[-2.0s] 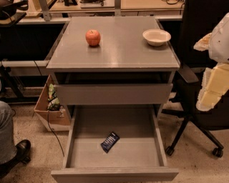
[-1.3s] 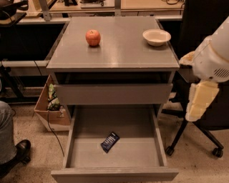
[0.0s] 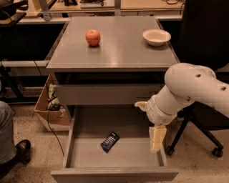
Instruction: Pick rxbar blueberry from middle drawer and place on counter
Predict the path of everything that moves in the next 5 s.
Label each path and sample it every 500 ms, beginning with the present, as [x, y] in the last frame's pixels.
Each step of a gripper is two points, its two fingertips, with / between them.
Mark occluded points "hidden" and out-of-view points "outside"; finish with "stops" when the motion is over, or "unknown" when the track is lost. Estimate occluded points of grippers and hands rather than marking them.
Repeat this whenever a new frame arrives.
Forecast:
robot gripper: [135, 104]/[154, 152] [120, 110]/[141, 151] [105, 117]/[128, 149] [93, 122]/[117, 150] [90, 124]/[113, 150] [90, 127]/[113, 151] [93, 132]/[116, 155] [96, 134]/[116, 156] [99, 137]/[112, 151] [101, 139]/[109, 148] [102, 140]/[109, 150]

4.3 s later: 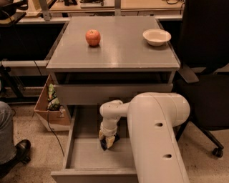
dark blue snack bar: [109, 141] [109, 143] [110, 144] [112, 144] [117, 139] [120, 135] [120, 123] [121, 106] [119, 88] [119, 71] [117, 59]
robot gripper: [101, 139]/[108, 148] [101, 140]/[109, 149] [102, 141]/[109, 151] [104, 140]/[112, 151] [109, 135]/[117, 146] [112, 131]/[120, 143] [112, 119]/[120, 132] [113, 102]/[120, 115] [109, 83]/[117, 97] [109, 66]/[117, 80] [108, 54]/[115, 67]

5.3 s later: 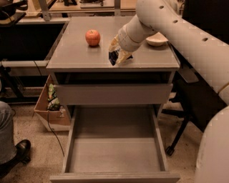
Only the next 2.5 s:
robot gripper: [110, 51]/[117, 64] [111, 51]/[118, 63] [110, 50]/[117, 63] [108, 43]/[119, 65] [106, 34]/[124, 69] [106, 33]/[127, 71]

